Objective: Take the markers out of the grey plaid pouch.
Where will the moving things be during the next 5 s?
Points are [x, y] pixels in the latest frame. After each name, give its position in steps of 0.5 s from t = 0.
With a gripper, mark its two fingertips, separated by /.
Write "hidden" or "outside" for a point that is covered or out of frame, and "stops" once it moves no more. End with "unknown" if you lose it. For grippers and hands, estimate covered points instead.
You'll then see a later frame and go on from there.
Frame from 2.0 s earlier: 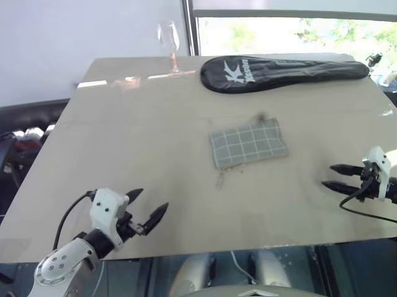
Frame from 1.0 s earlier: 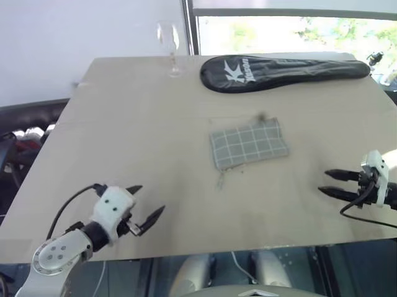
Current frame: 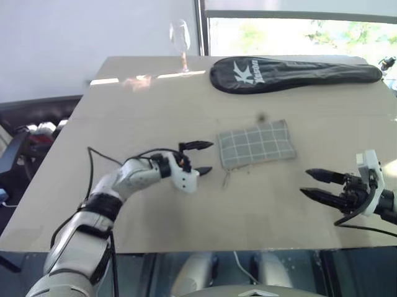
grey plaid pouch: [256, 145] [261, 144] [254, 137] [249, 139] [251, 140] [253, 141] [251, 140] [241, 137] stops
left gripper: [214, 144]/[212, 168] [242, 145]/[238, 162] [238, 143]/[236, 150] [236, 149]/[234, 154] [237, 152]/[234, 157] [239, 153]/[236, 158] [237, 152]/[234, 157] [227, 152]/[225, 156] [229, 152]/[226, 156] [232, 152]/[229, 156] [232, 152]/[230, 156]
right gripper: [305, 171]/[300, 189] [311, 171]/[303, 188] [296, 166]/[287, 183] [262, 161]/[252, 178] [250, 159]/[242, 177] [240, 168]/[239, 173] [247, 167]/[246, 170] [300, 147]/[308, 150] [247, 163]/[240, 176] [241, 161]/[238, 164] [290, 140]/[292, 144]

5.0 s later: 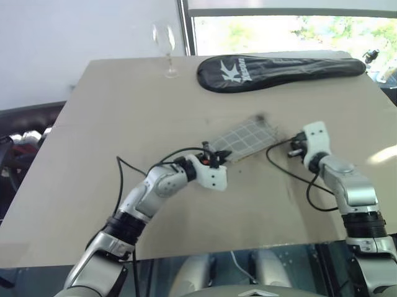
right gripper: [290, 140]/[292, 144] [298, 141]/[303, 144] [288, 141]/[291, 144] [278, 141]/[280, 144] [284, 140]/[289, 143] [286, 140]/[288, 144] [283, 141]/[288, 145] [287, 139]/[299, 142] [272, 148]/[276, 151] [260, 153]/[257, 156] [260, 149]/[258, 153]

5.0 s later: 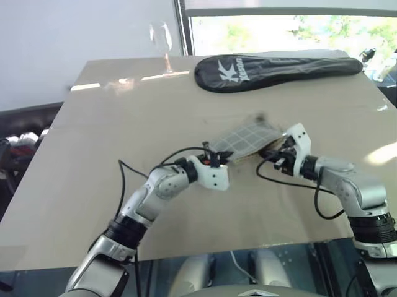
grey plaid pouch: [247, 140] [253, 144] [256, 152] [253, 154] [251, 155] [249, 145] [247, 140] [233, 127] [217, 121] [217, 126] [226, 135]
green highlighter marker: hidden hidden hidden hidden hidden hidden hidden [255, 127] [288, 146] [298, 152] [298, 152]
left gripper: [234, 152]/[231, 157] [242, 147]/[240, 152] [247, 161]/[248, 165] [246, 162]/[247, 166] [245, 161]/[246, 165] [236, 152]/[238, 155] [233, 134]/[235, 138] [223, 135]/[225, 139] [204, 133]/[206, 137] [203, 137]/[205, 140] [211, 143]/[213, 147]
right gripper: [260, 149]/[258, 153] [251, 149]/[249, 153] [255, 156]/[254, 161] [251, 155]/[252, 162] [249, 155]/[251, 162] [249, 148]/[249, 153] [248, 150]/[247, 155] [249, 138]/[247, 142] [290, 149]/[285, 155] [292, 146]/[282, 157] [265, 146]/[258, 153]

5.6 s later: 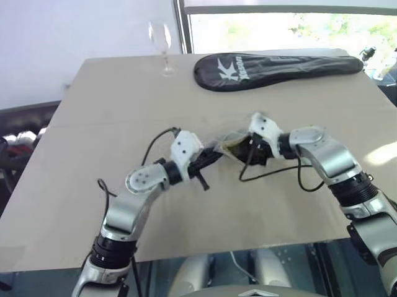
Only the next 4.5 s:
grey plaid pouch: [236, 147] [239, 156] [239, 163] [234, 151] [230, 139] [218, 125] [196, 120] [159, 119] [130, 127] [123, 132]
black marker with red cap: hidden hidden hidden hidden hidden [240, 130] [253, 131] [303, 133] [328, 143] [331, 145]
left gripper: [221, 150]/[223, 154] [231, 163]/[232, 167] [238, 173]/[239, 176] [228, 159]/[230, 162] [217, 145]/[220, 149] [205, 142]/[207, 146] [186, 134]/[189, 138] [152, 135]/[155, 139] [124, 143]/[128, 148] [112, 149]/[121, 158]
right gripper: [232, 145]/[230, 150] [236, 154]/[237, 161] [238, 160]/[242, 168] [235, 150]/[237, 156] [233, 140]/[233, 145] [237, 131]/[235, 134] [252, 132]/[249, 136] [301, 132]/[298, 136] [324, 137]/[321, 140] [328, 139]/[324, 144]

